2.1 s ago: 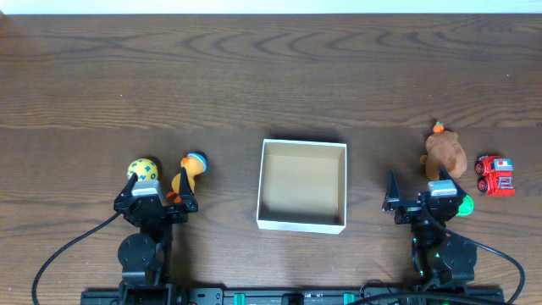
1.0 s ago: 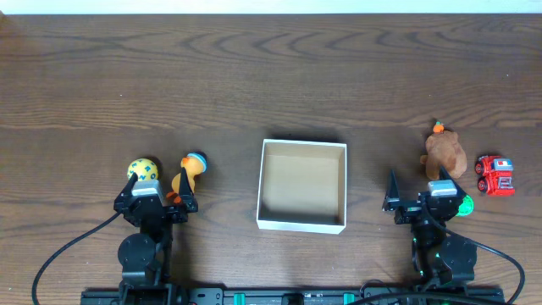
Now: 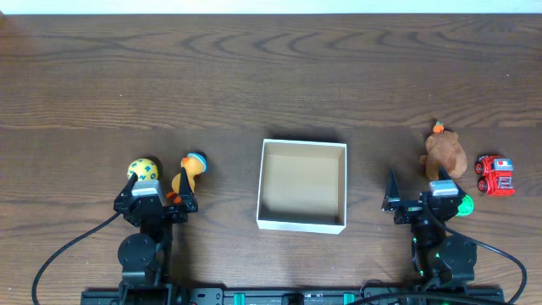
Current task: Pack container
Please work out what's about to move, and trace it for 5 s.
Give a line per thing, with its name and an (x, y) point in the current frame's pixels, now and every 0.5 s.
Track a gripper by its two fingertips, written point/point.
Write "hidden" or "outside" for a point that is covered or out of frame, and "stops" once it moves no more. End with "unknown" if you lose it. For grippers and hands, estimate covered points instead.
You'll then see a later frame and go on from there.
red toy fire truck: (495, 175) (495, 175) (495, 175) (495, 175) (495, 175) (495, 175) (495, 175) (495, 175) (495, 175) (490, 152) (411, 128)
robot's left gripper: (138, 175)/(182, 170) (137, 177)/(180, 169) (122, 152)/(169, 141) stops
robot's right gripper: (390, 171)/(437, 169) (409, 163)/(455, 170) (475, 130)/(526, 143) (485, 146)/(532, 150) (484, 161)/(526, 166) (491, 161)/(531, 167) (483, 165)/(517, 171) (488, 164)/(512, 170) (492, 164)/(510, 169) (495, 146)/(513, 151) (396, 94)/(416, 93)

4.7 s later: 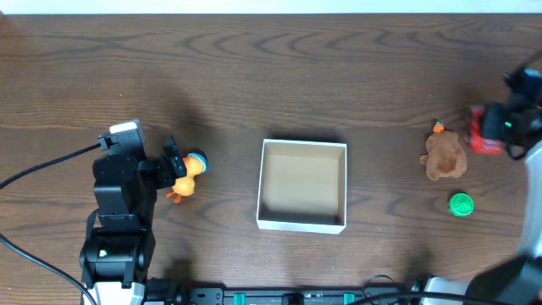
white cardboard box: (302, 186) (302, 186) (302, 184) (303, 180) (304, 162) (307, 154) stops
red toy fire truck: (485, 130) (362, 126) (324, 146) (313, 165) (321, 151) (327, 146) stops
brown capybara plush: (444, 153) hidden hidden (444, 153) (444, 153) (444, 153) (444, 153) (444, 153) (443, 155) (425, 110) (349, 98)
robot's right gripper: (478, 116)/(498, 119) (348, 107)/(366, 107) (308, 152)/(325, 151) (300, 151)/(317, 151) (307, 128)/(323, 129) (320, 133)/(337, 134) (311, 124)/(340, 123) (427, 97)/(476, 101) (431, 152)/(458, 154) (440, 116)/(443, 116) (336, 93)/(339, 92)

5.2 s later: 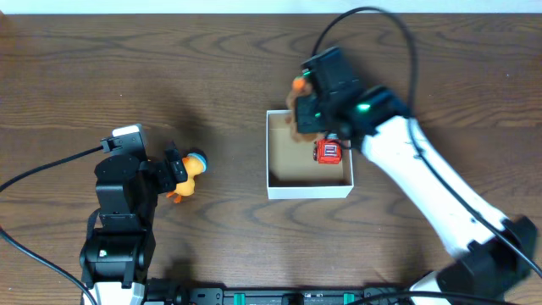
brown capybara plush: (306, 111) (299, 138) (303, 140) stops
yellow toy duck with blue hat: (188, 175) (188, 175) (188, 175) (188, 175) (188, 175) (188, 176) (189, 177) (194, 163) (260, 137) (290, 147) (284, 149)
robot's left gripper: (125, 154)/(171, 144) (125, 156)/(172, 145) (125, 156)/(172, 146) (126, 157)/(172, 147) (125, 157)/(172, 147) (148, 147)/(190, 141) (179, 172)/(209, 170) (194, 165)/(195, 165) (267, 114)/(268, 115) (295, 144)/(300, 146) (258, 120)/(299, 131)
robot's right gripper: (305, 114)/(308, 113) (298, 136)/(301, 136) (295, 140)/(314, 142) (297, 108)/(334, 112) (446, 105)/(488, 135) (441, 139)/(482, 165) stops

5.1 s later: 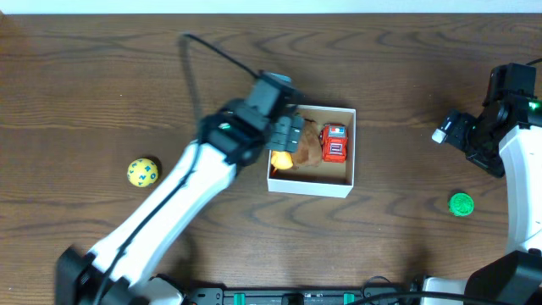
yellow ball with blue markings: (142, 172) (142, 172) (142, 172) (145, 170) (148, 169) (186, 138) (263, 134) (302, 162) (302, 169) stops
robot's left gripper: (248, 117)/(291, 126) (114, 147)/(158, 126) (125, 182)/(160, 159) (132, 183)/(166, 164) (141, 178)/(158, 169) (160, 144)/(173, 140) (273, 137)/(286, 141) (276, 149)/(315, 166) (173, 119)/(218, 114) (115, 139)/(155, 116) (117, 139)/(156, 117)
robot's right gripper: (441, 138)/(482, 164) (441, 138)/(482, 163) (441, 138)/(482, 163) (441, 139)/(482, 163) (441, 139)/(482, 163) (441, 139)/(482, 163) (441, 139)/(482, 163) (441, 139)/(482, 163) (453, 127)/(496, 152) (457, 170)/(494, 203) (453, 179)/(483, 211)

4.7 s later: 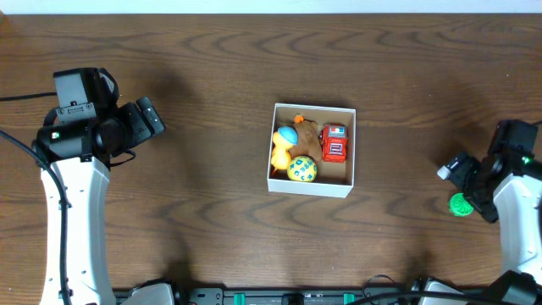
round green plastic toy: (461, 204) (461, 204) (461, 204) (461, 204) (460, 190) (418, 152) (350, 136) (336, 159) (324, 178) hidden hidden
robot's right gripper: (448, 176)/(481, 207) (455, 186)/(483, 219) (452, 190)/(477, 220) (454, 198)/(470, 217) (452, 198)/(466, 215) (413, 117)/(434, 123) (328, 149)/(348, 142) (321, 163)/(348, 153) (318, 134)/(318, 134) (310, 169)/(310, 169) (311, 166)/(311, 166)

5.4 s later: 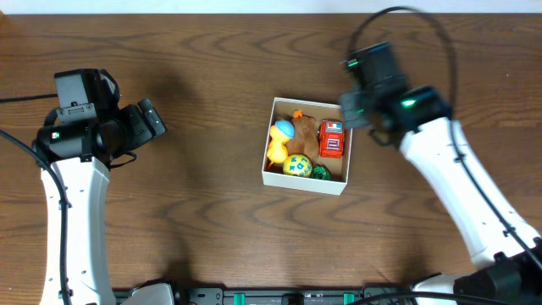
robot's left gripper: (119, 142)/(158, 119) (119, 142)/(158, 119) (119, 142)/(158, 119) (134, 111)/(178, 101) (150, 140)/(200, 145) (150, 195)/(198, 200) stops
robot's right gripper: (362, 102)/(362, 102) (356, 115)/(356, 115) (343, 109)/(351, 109) (380, 86)/(424, 87) (411, 112)/(461, 122) (415, 184)/(463, 197) (411, 208)/(459, 221) (405, 169)/(456, 170) (384, 174)/(432, 166) stops

